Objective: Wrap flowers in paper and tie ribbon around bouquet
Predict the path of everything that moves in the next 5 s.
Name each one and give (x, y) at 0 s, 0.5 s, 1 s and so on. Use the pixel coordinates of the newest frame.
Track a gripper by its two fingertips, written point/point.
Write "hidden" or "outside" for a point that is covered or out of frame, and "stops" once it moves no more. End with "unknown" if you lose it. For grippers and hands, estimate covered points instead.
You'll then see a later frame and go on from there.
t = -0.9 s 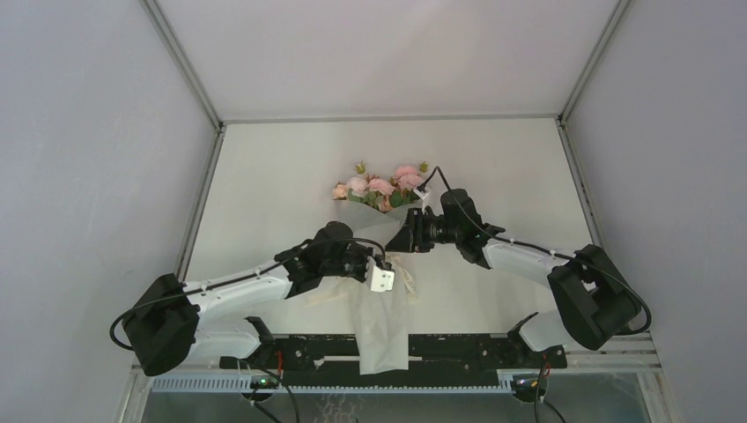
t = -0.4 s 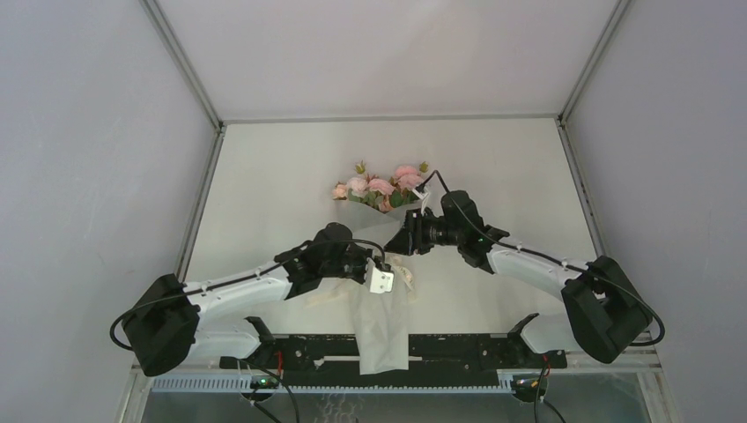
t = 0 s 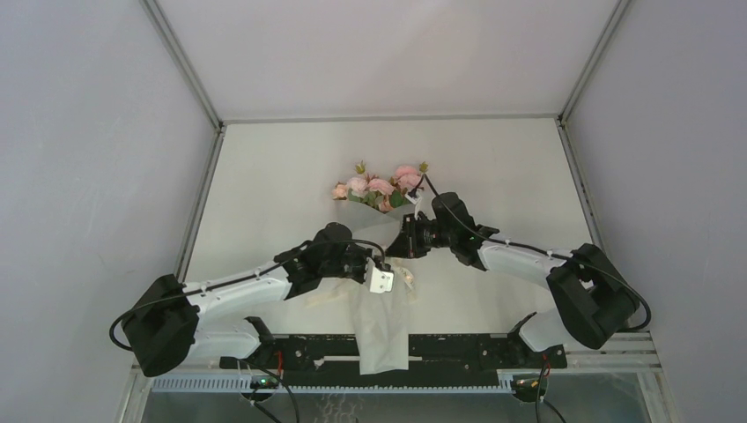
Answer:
robot's left gripper: (382, 258)/(382, 258) (377, 263)/(377, 263) (359, 250)/(356, 278) (344, 254)/(343, 285) (341, 261)/(341, 261) (319, 257)/(319, 257) (309, 262)/(309, 262) (305, 265)/(305, 265) (309, 277)/(309, 277) stops
robot's right gripper: (385, 253)/(385, 253) (398, 240)/(398, 240) (400, 241)/(400, 241) (399, 242)/(399, 242) (402, 240)/(402, 240) (441, 254)/(441, 254) (444, 259)/(444, 259) (441, 263)/(441, 263) (409, 237)/(418, 237) (380, 251)/(385, 252) (378, 252)/(378, 252)

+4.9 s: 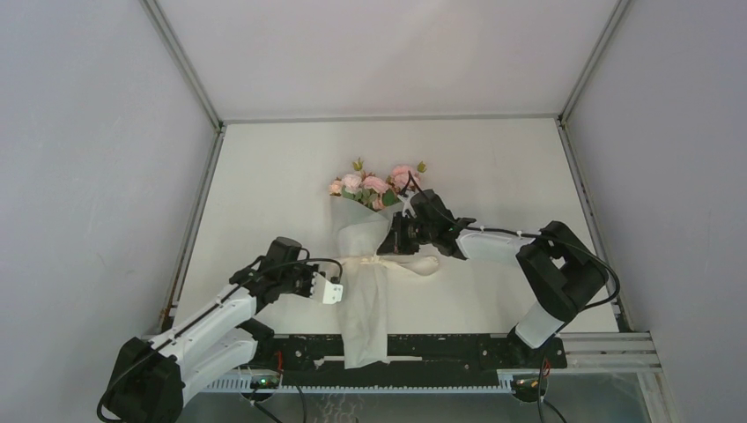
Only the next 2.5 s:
paper-wrapped pink flower bouquet: (370, 257) (364, 279) (362, 290) (361, 286) (359, 275) (357, 268)
cream ribbon: (383, 264) (369, 290) (363, 306) (364, 305) (367, 291) (369, 282)
robot's left gripper: (311, 273)/(311, 273) (311, 276)/(311, 276) (313, 274)/(313, 274) (312, 272)/(312, 272) (326, 277)/(326, 277) (343, 222)/(340, 230)
robot's right gripper: (378, 252)/(378, 252) (374, 282)/(374, 282) (395, 333)/(395, 333) (403, 348)/(404, 348) (399, 270)/(404, 269) (381, 201)/(385, 202)

